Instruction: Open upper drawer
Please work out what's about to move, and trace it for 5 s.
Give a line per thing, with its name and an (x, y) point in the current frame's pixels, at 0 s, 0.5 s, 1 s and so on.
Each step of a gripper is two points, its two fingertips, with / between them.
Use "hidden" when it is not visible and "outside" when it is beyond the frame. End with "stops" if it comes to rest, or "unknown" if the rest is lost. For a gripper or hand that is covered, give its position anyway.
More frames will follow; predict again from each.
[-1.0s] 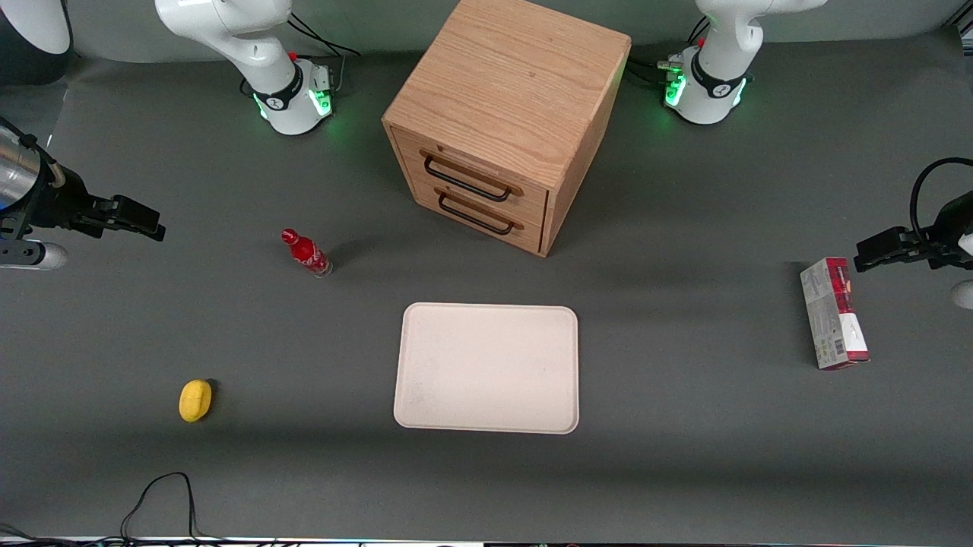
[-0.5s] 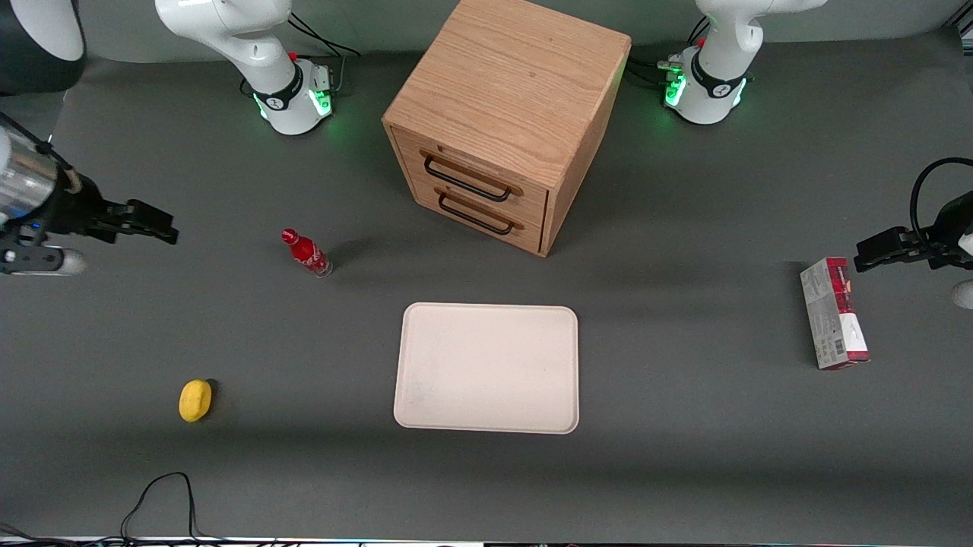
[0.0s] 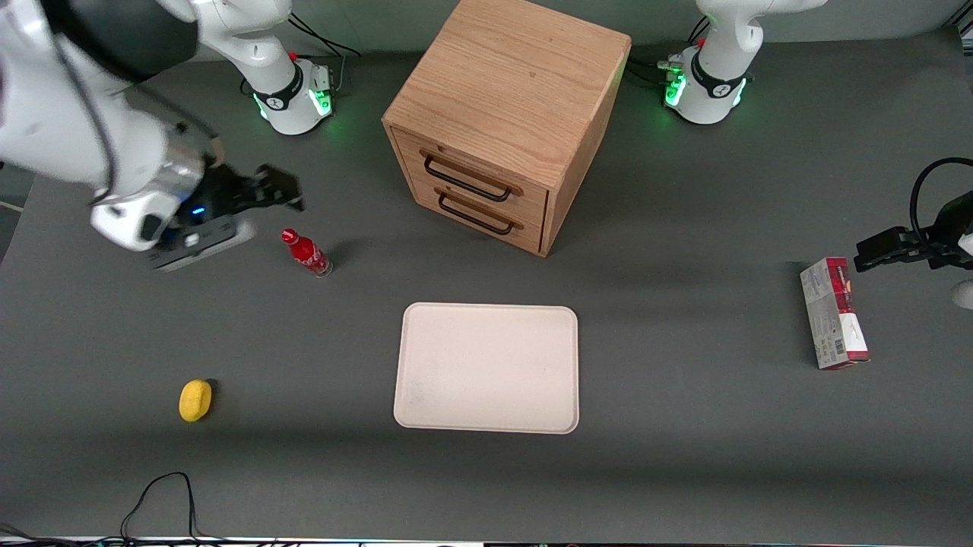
wooden upper drawer with black handle: (496, 123) (496, 123) (496, 123) (496, 123) (496, 123) (495, 124) (475, 163) (451, 207) (442, 224) stops
gripper: (251, 227)/(301, 206) (370, 186)/(408, 145) (424, 190)/(455, 147) (438, 212)/(463, 169) (440, 221)/(463, 180) (443, 227)/(466, 187) (422, 265)/(446, 223) (377, 317)/(404, 275) (360, 333)/(390, 292) (339, 347)/(374, 304) (165, 351)/(223, 329)

